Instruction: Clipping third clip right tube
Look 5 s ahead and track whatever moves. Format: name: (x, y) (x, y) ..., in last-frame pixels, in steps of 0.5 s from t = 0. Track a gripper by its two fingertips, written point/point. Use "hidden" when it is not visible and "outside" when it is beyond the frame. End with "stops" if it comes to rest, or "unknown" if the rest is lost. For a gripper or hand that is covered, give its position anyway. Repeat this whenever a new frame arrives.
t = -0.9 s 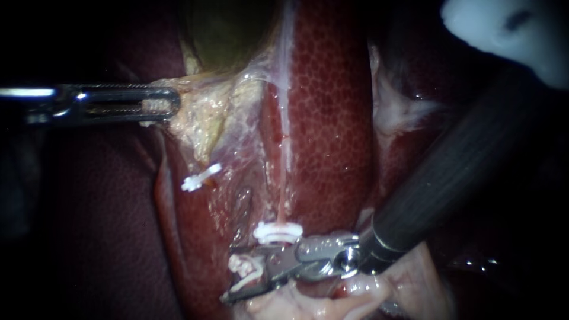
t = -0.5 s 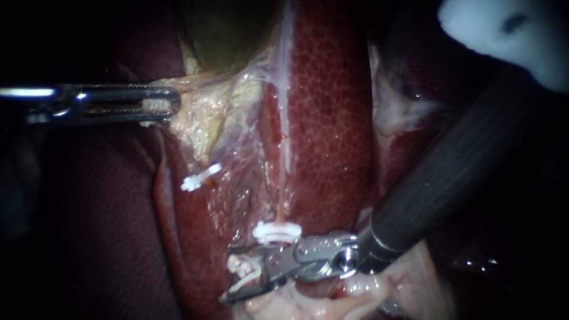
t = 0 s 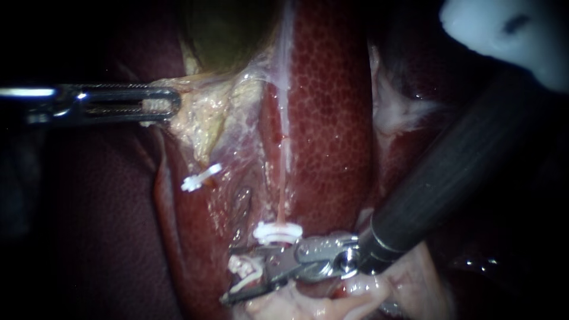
white surgical clip: (247, 273) (268, 258) (288, 243) (318, 218) (323, 193) (316, 194) (299, 198) (284, 200) (280, 204) stops
right gripper: (231, 250)/(223, 300) (248, 236)/(241, 288) (265, 221)/(260, 275) (293, 197)/(287, 252) (300, 177)/(290, 214) (293, 180)/(283, 214) (277, 188)/(268, 217) (264, 191)/(252, 218) (259, 196)/(249, 220) (252, 207)/(249, 215) (254, 207)/(252, 214)

